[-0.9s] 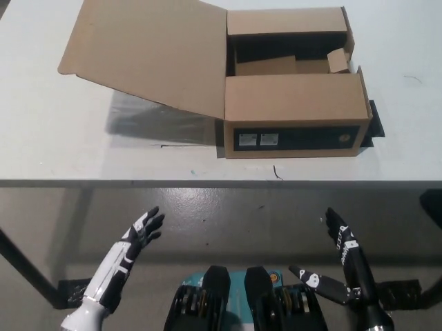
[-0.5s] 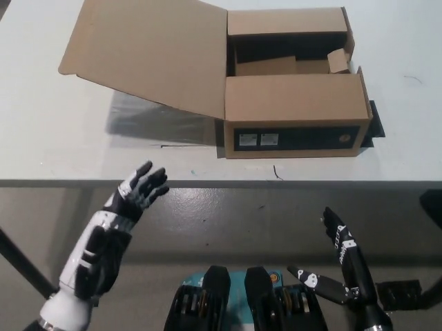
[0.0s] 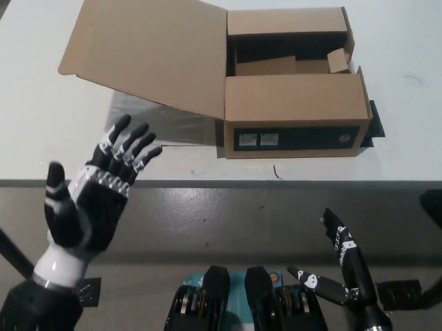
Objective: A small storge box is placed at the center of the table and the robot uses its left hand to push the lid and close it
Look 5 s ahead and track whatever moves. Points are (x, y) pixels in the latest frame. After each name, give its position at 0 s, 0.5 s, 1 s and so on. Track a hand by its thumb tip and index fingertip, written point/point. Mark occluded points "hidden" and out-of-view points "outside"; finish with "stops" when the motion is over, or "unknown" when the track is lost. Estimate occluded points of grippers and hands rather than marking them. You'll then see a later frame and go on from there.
brown cardboard box with hinged lid: (231, 72) (231, 72) (231, 72) (231, 71) (231, 72) (233, 69) (282, 80) (300, 81) (302, 78) stops
left robot hand: (55, 164)/(128, 117) (64, 126)/(131, 108) (78, 136)/(142, 123) (71, 88)/(131, 86) (85, 75)/(134, 90) (83, 48)/(127, 57) (159, 8)/(200, 16) (239, 34)/(250, 40) (284, 67)/(278, 53) (284, 5)/(270, 0) (178, 39)/(167, 8)
right robot hand: (289, 268)/(327, 209) (287, 268)/(327, 209) (287, 268)/(327, 209) (287, 268)/(326, 209) (286, 266)/(325, 205) (285, 261)/(325, 201) stops

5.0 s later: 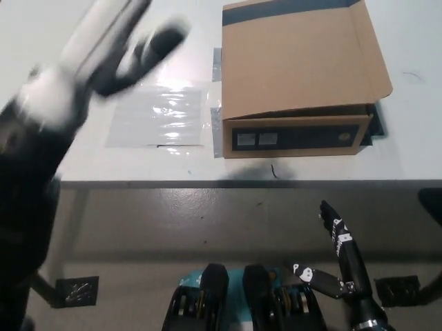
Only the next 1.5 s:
left robot hand: (183, 28)/(169, 0) (104, 198)/(135, 124) (119, 208)/(143, 160) (134, 207)/(151, 179)

